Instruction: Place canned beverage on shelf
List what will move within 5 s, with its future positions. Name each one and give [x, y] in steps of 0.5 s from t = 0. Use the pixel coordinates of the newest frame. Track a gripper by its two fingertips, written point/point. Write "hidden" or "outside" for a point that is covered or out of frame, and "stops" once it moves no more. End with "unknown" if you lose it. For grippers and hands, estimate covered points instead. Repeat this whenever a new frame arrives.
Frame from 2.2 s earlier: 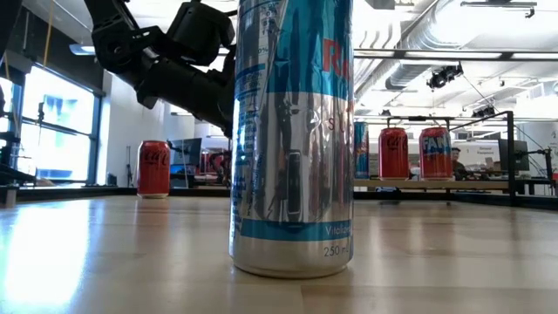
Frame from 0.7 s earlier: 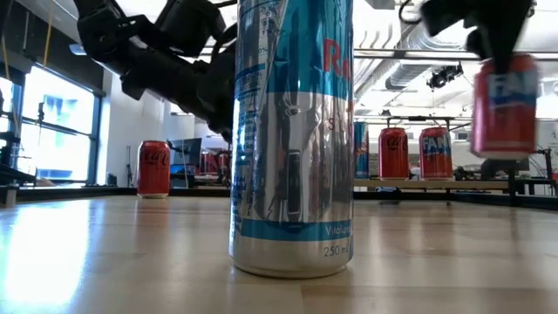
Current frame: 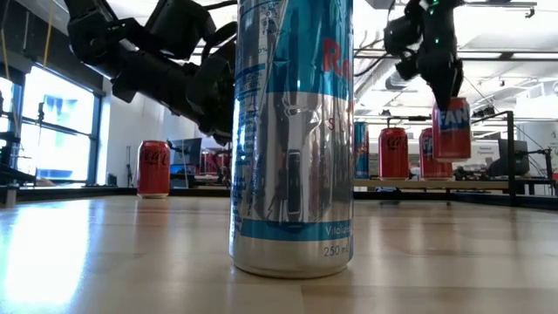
red Fanta can: [452, 129] [456, 143] [458, 146] stops
robot's left gripper: [277, 139]/[277, 139] [277, 138]/[277, 138] [277, 138]/[277, 138] [277, 138]/[277, 138] [277, 139]/[277, 139] [280, 115]/[280, 115] [279, 97]/[279, 97] [265, 56]/[265, 56] [253, 52]/[247, 37] [194, 84]/[197, 80] [157, 111]/[168, 109]
robot's right gripper: [444, 110]/[449, 113] [450, 130]/[456, 132] [449, 133]/[458, 136] [448, 126]/[455, 129] [435, 91]/[443, 94] [395, 32]/[395, 35] [387, 33]/[386, 35] [386, 38]/[386, 38] [383, 45]/[383, 45] [374, 50]/[374, 50] [373, 50]/[373, 50]

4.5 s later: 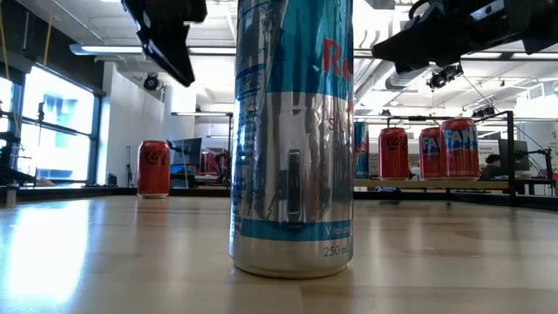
red Coca-Cola can: [153, 169] [153, 169] [153, 169] [157, 170] [161, 170] [167, 170] stops
robot's left gripper: [190, 85]/[193, 82] [155, 113]/[167, 112] [143, 140]/[155, 142] [147, 144]/[161, 145] [153, 144]/[166, 145] [156, 144]/[162, 144] [161, 132]/[173, 131] [162, 132]/[173, 131] [163, 132]/[174, 131] [166, 130]/[181, 131] [163, 135]/[181, 135]

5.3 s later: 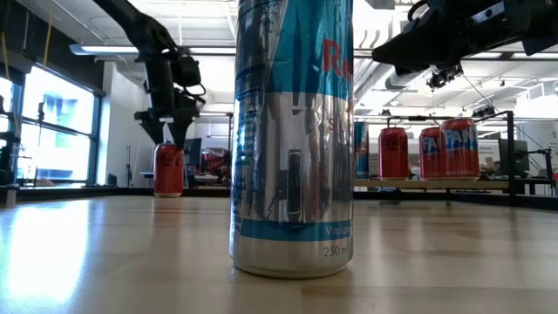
red Coca-Cola can: [168, 170] [169, 170] [190, 152] [216, 129] [239, 130] hidden hidden hidden hidden hidden hidden
robot's left gripper: [163, 147]/[180, 148] [162, 156]/[176, 158] [165, 138]/[175, 138] [209, 116]/[218, 109] [247, 136]/[259, 126] [286, 147]/[300, 139] [289, 149]/[302, 136] [291, 149]/[304, 134] [292, 129]/[302, 113] [288, 104]/[295, 88] [262, 94]/[263, 69]
robot's right gripper: [374, 55]/[374, 55] [375, 58]/[375, 59] [379, 66]/[379, 66] [401, 68]/[401, 68] [407, 70]/[407, 70] [410, 80]/[410, 80] [411, 83]/[411, 83] [413, 86]/[413, 86] [419, 95]/[419, 95] [406, 96]/[406, 96] [355, 82]/[350, 94]

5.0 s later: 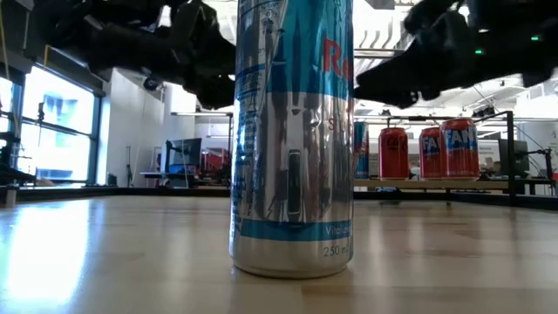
red Coca-Cola can: hidden hidden hidden hidden hidden hidden [406, 113] [409, 135] [408, 142] [408, 149] [408, 150]
robot's left gripper: [262, 94]/[263, 69] [260, 95]/[260, 72] [259, 95]/[260, 71] [259, 95]/[259, 72] [259, 96]/[259, 72] [258, 101]/[258, 79] stops
robot's right gripper: [355, 82]/[350, 94] [294, 106]/[294, 118] [292, 107]/[291, 117] [297, 112]/[298, 122] [294, 119]/[294, 129] [337, 78]/[333, 87] [397, 61]/[394, 65] [395, 103]/[395, 108] [393, 120]/[394, 124] [393, 125]/[396, 129] [392, 102]/[397, 107]

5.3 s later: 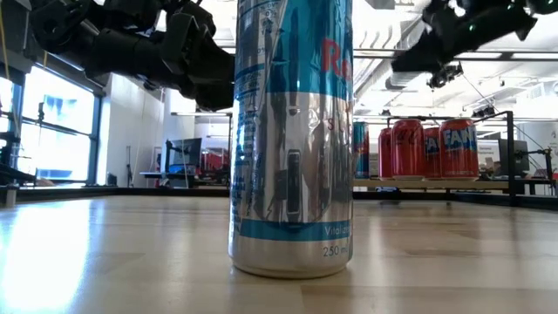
blue and silver Red Bull can: [292, 133] [292, 133] [292, 133] [292, 133] [292, 133] [293, 133] [306, 124] [328, 107] [350, 91] [374, 115] [369, 137]
robot's right gripper: [393, 65]/[393, 70] [402, 33]/[394, 40] outside/[347, 14] outside outside/[266, 4] outside/[256, 18] outside/[257, 15] [273, 13]/[242, 52] [330, 20]/[323, 35] [373, 80]/[372, 85] [359, 108]/[361, 112]

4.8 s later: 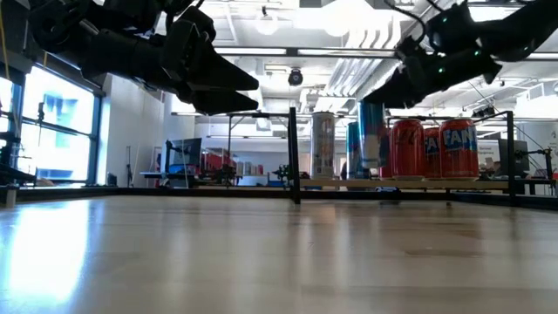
blue and silver Red Bull can: [371, 133] [364, 143] stops
robot's left gripper: [257, 104]/[256, 85] [257, 104]/[256, 85] [256, 107]/[256, 84] [252, 99]/[257, 82] [241, 62]/[241, 61] [181, 38]/[181, 37] outside outside outside outside outside
robot's right gripper: [365, 99]/[366, 104] [356, 112]/[360, 118] [357, 111]/[362, 117] [365, 93]/[368, 97] [362, 123]/[363, 123] [361, 103]/[361, 103] [361, 84]/[361, 84] [363, 77]/[363, 77] stops

